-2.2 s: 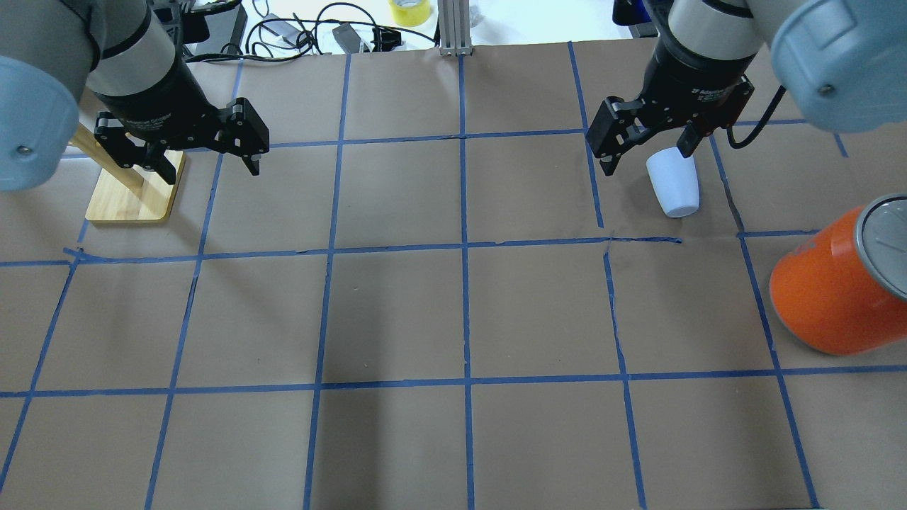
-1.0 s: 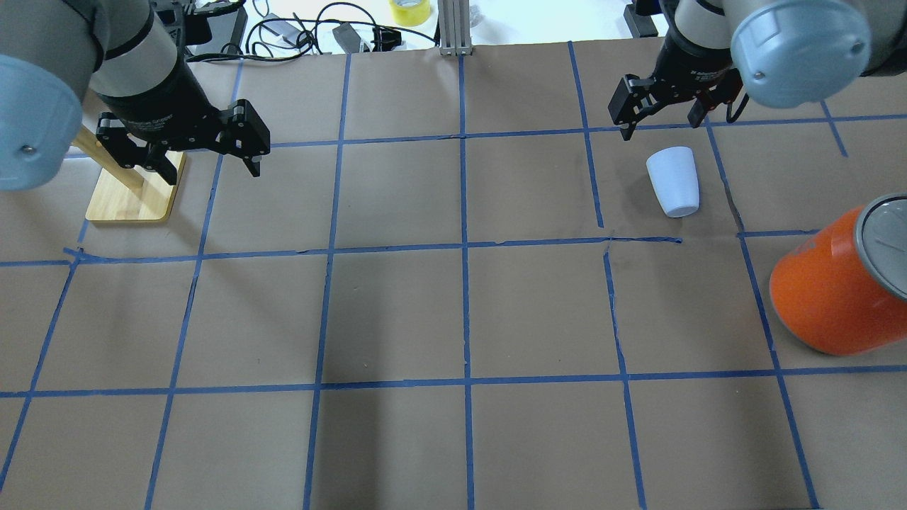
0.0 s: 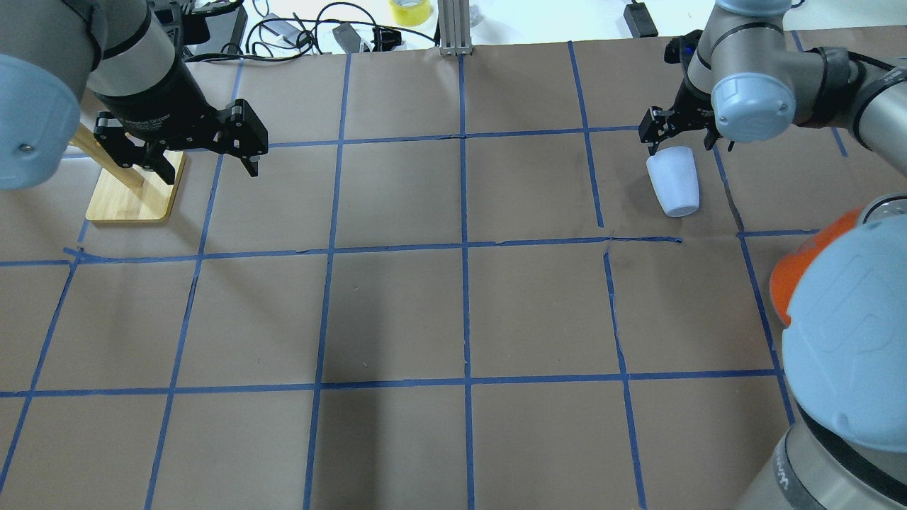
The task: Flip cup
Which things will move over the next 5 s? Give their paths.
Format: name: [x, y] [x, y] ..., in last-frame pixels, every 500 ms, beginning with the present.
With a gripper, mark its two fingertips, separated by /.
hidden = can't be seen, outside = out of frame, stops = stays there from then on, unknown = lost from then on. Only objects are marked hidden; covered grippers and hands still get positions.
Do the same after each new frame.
pale blue cup: [675, 181] [675, 181] [675, 181] [676, 180] [642, 180] [564, 179] [514, 192] [472, 210] [432, 227] stops
robot's left gripper: [176, 179]/[252, 171] [170, 179]/[247, 172] [167, 179]/[245, 171] [167, 178]/[244, 171] [168, 179]/[245, 171] [170, 179]/[246, 171] [162, 175]/[239, 166] [141, 169]/[217, 157] [140, 168]/[217, 156] [142, 169]/[218, 157] [146, 174]/[222, 162]
robot's right gripper: [653, 150]/[704, 146] [649, 159]/[698, 155] [644, 169]/[692, 166] [643, 178]/[689, 174] [642, 162]/[683, 153] [542, 171]/[574, 147] [441, 233]/[458, 197] [423, 258]/[426, 219] [423, 258]/[422, 219] [427, 245]/[429, 198] [486, 213]/[496, 167]

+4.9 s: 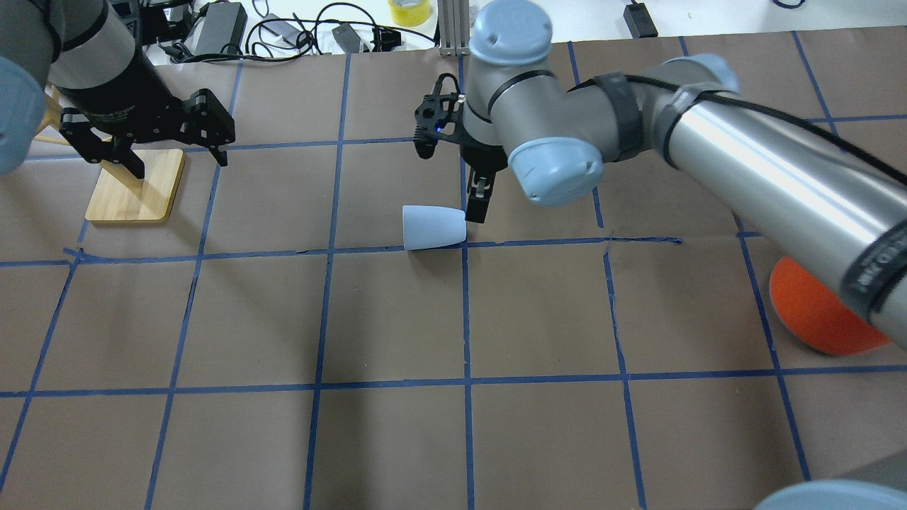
pale blue cup: [432, 227] [432, 227] [432, 227] [432, 227] [432, 227] [432, 227] [431, 225] [419, 216] [373, 177] [331, 147] [300, 154]
robot's left gripper: [146, 173]/[222, 161] [176, 197]/[246, 184] [275, 200]/[328, 179] [345, 215]/[389, 192] [383, 220]/[424, 201] [396, 224]/[436, 206] [408, 225]/[442, 208] [419, 205]/[433, 197] [403, 169]/[407, 167] [340, 127]/[344, 127] [285, 136]/[289, 137]
robot's right gripper: [475, 217]/[485, 170] [568, 197]/[596, 153] [620, 160]/[687, 135] [639, 140]/[717, 123] [641, 130]/[719, 114] [641, 130]/[719, 115] stops

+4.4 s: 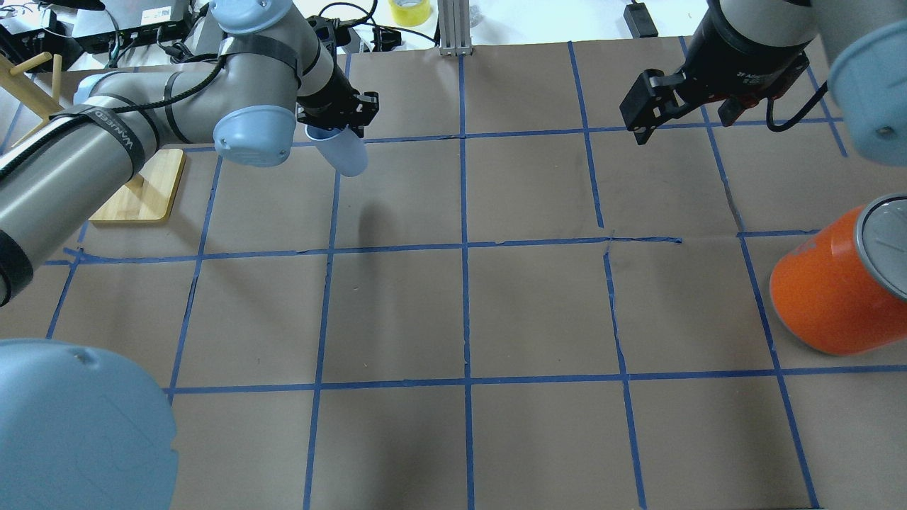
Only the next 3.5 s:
pale blue cup: [337, 146] [307, 153] [277, 160] [262, 163] stops
robot's left gripper: [356, 133]/[360, 133] [291, 128]/[295, 129] [277, 152]/[281, 152] [272, 156]/[286, 157] [247, 146]/[294, 151] [209, 129]/[268, 130] [176, 146]/[247, 142] [208, 160]/[280, 158]

